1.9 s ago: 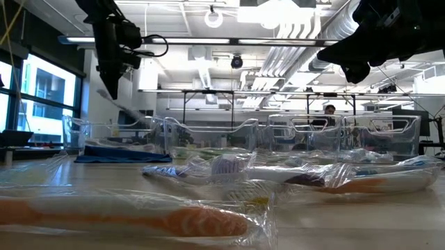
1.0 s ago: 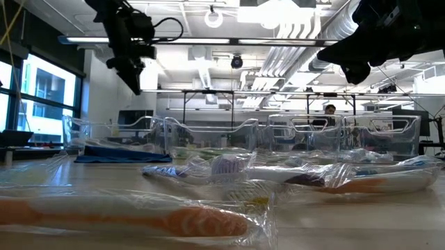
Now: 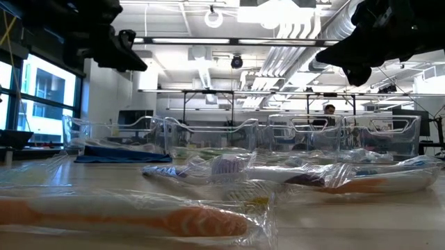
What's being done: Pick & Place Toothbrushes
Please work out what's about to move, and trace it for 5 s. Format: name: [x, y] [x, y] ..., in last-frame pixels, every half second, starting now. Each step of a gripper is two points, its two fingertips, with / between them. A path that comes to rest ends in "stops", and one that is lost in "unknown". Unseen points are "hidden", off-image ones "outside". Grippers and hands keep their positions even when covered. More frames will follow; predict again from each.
robot's left gripper: [145, 68]/[145, 68] [148, 65]/[148, 65] [155, 59]/[155, 59] [189, 78]/[187, 80] [206, 74]/[204, 76] [201, 84]/[198, 86] [197, 89]/[194, 91] [196, 91]/[193, 93] [196, 91]/[193, 93] [194, 94]/[191, 96] [193, 95]/[190, 97]
robot's right gripper: [316, 57]/[316, 57] [316, 60]/[316, 60] [315, 74]/[315, 74] [320, 43]/[320, 43] [329, 111]/[329, 111] [319, 131]/[319, 131] [314, 153]/[314, 153] [317, 153]/[317, 153] [313, 156]/[313, 156] [309, 131]/[309, 131] [326, 151]/[327, 150]

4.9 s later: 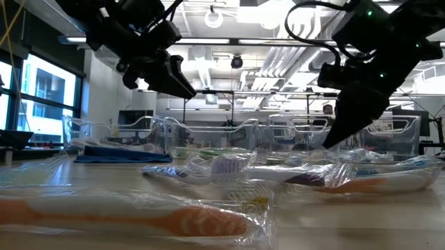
wrapped green toothbrush: [293, 158] [293, 158] [290, 153] [272, 128] [253, 73] [247, 28] [249, 17] stops
robot's left gripper: [194, 94]/[190, 96] [192, 96]/[189, 98] [192, 96]/[189, 98] [192, 91]/[189, 92] [199, 49]/[198, 49] [208, 17]/[206, 13] [218, 0]/outside outside outside outside outside
robot's right gripper: [325, 146]/[325, 146] [324, 168]/[325, 167] [321, 166]/[322, 166] [310, 152]/[310, 152] [279, 79]/[280, 79] [267, 45]/[268, 46] [265, 35]/[265, 35] stops

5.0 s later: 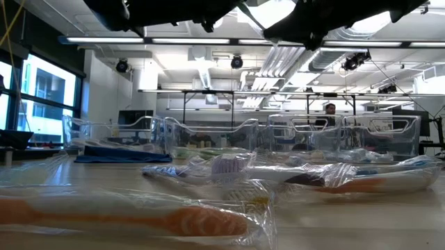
wrapped green toothbrush: [250, 16] [249, 16] [249, 17] [234, 29] [210, 57] [201, 81] [197, 97] [200, 129] [200, 150] stops
robot's left gripper: outside outside outside [234, 16]/[233, 16] [216, 56]/[216, 56] [207, 94]/[207, 94] [202, 99]/[202, 99] [203, 108]/[202, 108] [205, 106]/[205, 106] [216, 97]/[214, 99] [206, 69]/[205, 73]
robot's right gripper: [265, 35]/[265, 35] [265, 33]/[265, 34] [268, 33]/[270, 40] [304, 29]/[302, 37] [317, 57]/[316, 57] [309, 94]/[309, 94] [303, 87]/[303, 87] [305, 87]/[305, 87] [303, 85]/[303, 85] [295, 77]/[295, 77] [295, 76]/[295, 76]

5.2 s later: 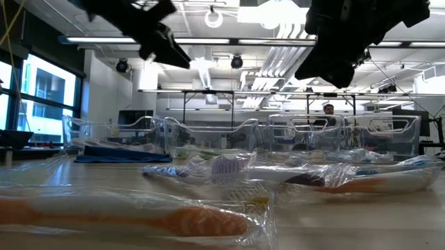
wrapped blue toothbrush: [360, 167] [360, 167] [360, 167] [360, 167] [360, 167] [359, 167] [358, 167] [357, 167] [334, 137] [313, 84] [330, 72]
robot's left gripper: [190, 62]/[189, 67] [163, 22]/[156, 24] [151, 12]/[143, 15] [151, 12]/[143, 15] [149, 19]/[139, 22] [148, 21]/[138, 25] [148, 21]/[138, 25] [148, 21]/[138, 25] [148, 21]/[138, 24] [148, 22]/[138, 25] [149, 27]/[139, 30]
robot's right gripper: [297, 76]/[297, 76] [306, 70]/[306, 70] [307, 82]/[307, 82] [335, 132]/[335, 132] [346, 153]/[350, 154] [346, 161]/[355, 163] [345, 184]/[353, 185] [348, 184]/[349, 184] [321, 137]/[322, 138] [300, 78]/[300, 78] [332, 70]/[333, 70]

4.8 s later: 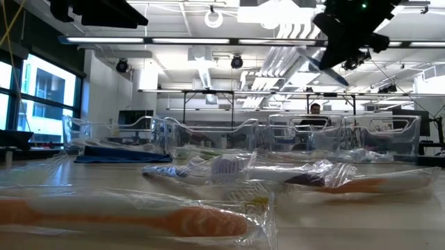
wrapped blue toothbrush: [323, 67] [340, 81] [348, 107] [350, 128] [353, 146] [355, 153] stops
robot's left gripper: [148, 24]/[138, 27] [150, 32]/[140, 36] stops
robot's right gripper: [322, 68]/[322, 68] [342, 82]/[343, 81] [349, 107]/[349, 106] [352, 124]/[354, 123] [350, 126]/[357, 121] [324, 98]/[325, 97] [281, 65]/[281, 65] [285, 54]/[285, 54] [308, 54]/[308, 54] [341, 35]/[341, 35] [378, 6]/[378, 6]

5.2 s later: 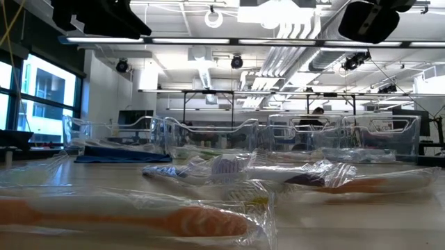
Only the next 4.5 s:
wrapped orange toothbrush: [342, 187] [342, 187] [342, 187] [342, 187] [342, 187] [342, 187] [342, 187] [342, 187] [340, 187] [326, 182]
wrapped purple and white toothbrush: [275, 174] [275, 174] [275, 174] [275, 174] [275, 174] [275, 174] [275, 174] [275, 174] [275, 174] [257, 169]
wrapped toothbrush with purple bristles: [195, 172] [195, 172] [195, 172] [195, 172] [195, 172] [195, 172] [195, 172] [195, 172] [195, 172] [184, 169]
robot's right gripper: [386, 2]/[385, 3] [392, 4]/[392, 4] [392, 4]/[391, 4] [383, 8]/[383, 9] [370, 16]/[369, 16] [363, 24]/[356, 33] [398, 95]/[368, 107] [410, 164]/[381, 170] [395, 201]/[373, 197] [377, 199]/[372, 198]

